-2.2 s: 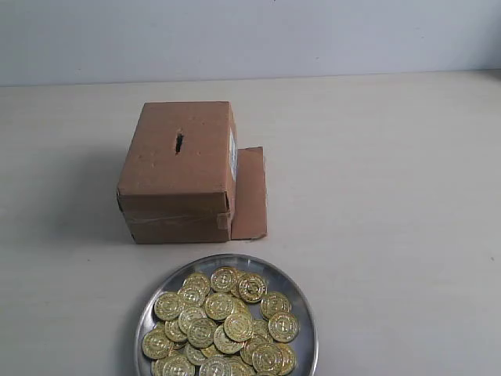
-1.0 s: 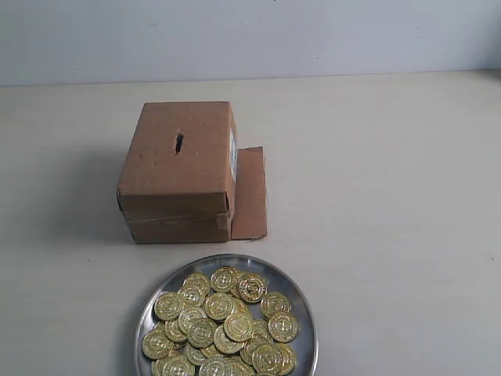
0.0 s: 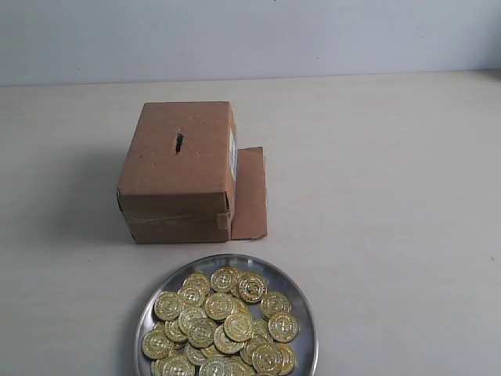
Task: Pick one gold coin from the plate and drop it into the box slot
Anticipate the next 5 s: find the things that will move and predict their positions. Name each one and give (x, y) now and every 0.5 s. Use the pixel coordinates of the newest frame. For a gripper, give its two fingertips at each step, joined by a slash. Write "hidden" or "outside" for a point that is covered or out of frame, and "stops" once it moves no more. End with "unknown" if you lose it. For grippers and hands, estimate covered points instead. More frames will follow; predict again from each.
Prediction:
robot's right gripper: outside outside outside outside (406, 198)/(406, 198) (347, 237)/(347, 236) (271, 287)/(271, 287) (238, 347)/(257, 311) (216, 329)/(246, 294) (239, 346)/(242, 296) (243, 352)/(239, 303)

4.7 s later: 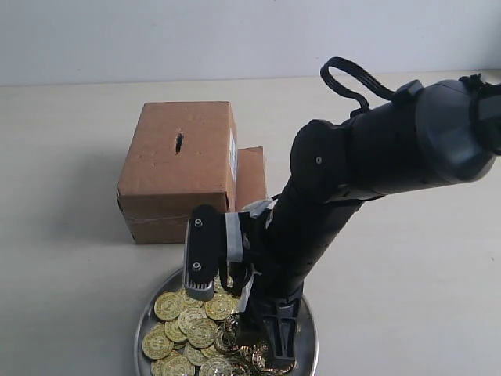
gold coin: (239, 327) (239, 327) (239, 327) (239, 327) hidden hidden hidden (215, 313) (217, 323) (218, 326) (217, 322)
robot's right gripper: (241, 346)/(239, 296) (240, 361)/(233, 311) (240, 352)/(233, 308) (242, 347)/(238, 306) (246, 348)/(247, 304) (248, 344)/(249, 308) (225, 326)/(229, 287) (212, 343)/(216, 302) (216, 352)/(219, 310) (217, 356)/(219, 313) (216, 352)/(218, 309)

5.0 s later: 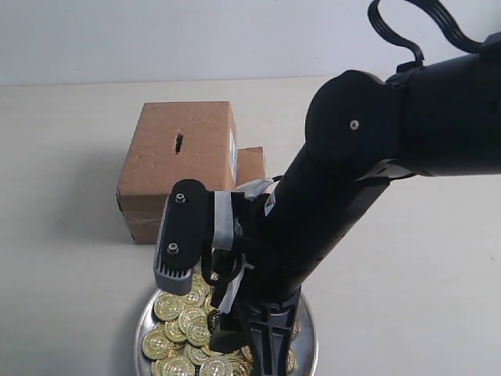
gold coin: (217, 322) (202, 291) (187, 261) (176, 248) (175, 242) (175, 241) hidden hidden (175, 241) (160, 170) (156, 123)
robot's left gripper: outside (70, 235)/(71, 235) (113, 265)/(130, 251) (135, 250)/(150, 238) (149, 254)/(167, 244) (158, 253)/(175, 241) (177, 244)/(196, 234) (180, 243)/(187, 239) (184, 238)/(185, 238) (165, 162)/(166, 162) (154, 92)/(156, 92)
robot's right gripper: (216, 352)/(218, 309) (209, 330)/(210, 286) (196, 299)/(200, 257) (171, 275)/(178, 236) (169, 268)/(177, 229) (169, 267)/(177, 229) (169, 266)/(177, 228) (169, 266)/(177, 227) (167, 277)/(181, 213) (231, 252)/(232, 251) (235, 263)/(236, 262)

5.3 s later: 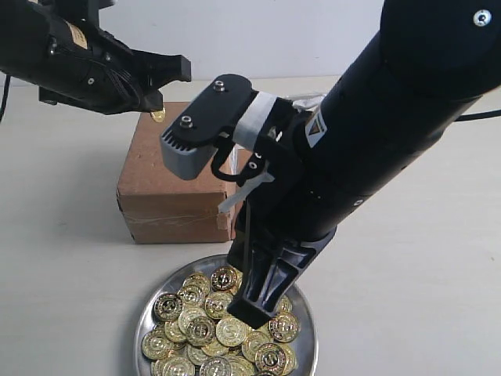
cardboard box with slot: (188, 174) (188, 174) (188, 174) (188, 174) (188, 174) (188, 174) (182, 173) (177, 172) stops
robot's left gripper: (162, 105)/(163, 105) (174, 120)/(175, 119) (172, 126)/(174, 126) (180, 128)/(181, 128) (176, 129)/(178, 129) (182, 140)/(183, 140) (178, 140)/(196, 139) (170, 141)/(209, 138) (155, 95)/(157, 95) (74, 31)/(75, 31) outside
robot's right gripper: (235, 263)/(236, 263) (233, 265)/(233, 265) (229, 269)/(229, 269) (229, 270)/(229, 270) (229, 270)/(229, 270) (229, 270)/(229, 270) (229, 270)/(229, 270) (229, 270)/(229, 270) (227, 268)/(227, 268) (215, 179)/(215, 178) (245, 160)/(245, 160)

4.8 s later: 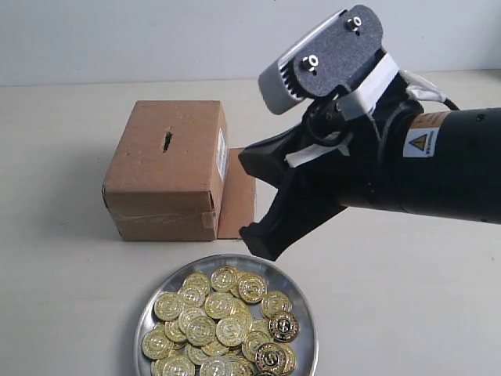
robot's right gripper: (245, 163)/(245, 162) (252, 146)/(253, 145) outside outside outside outside outside outside outside stops

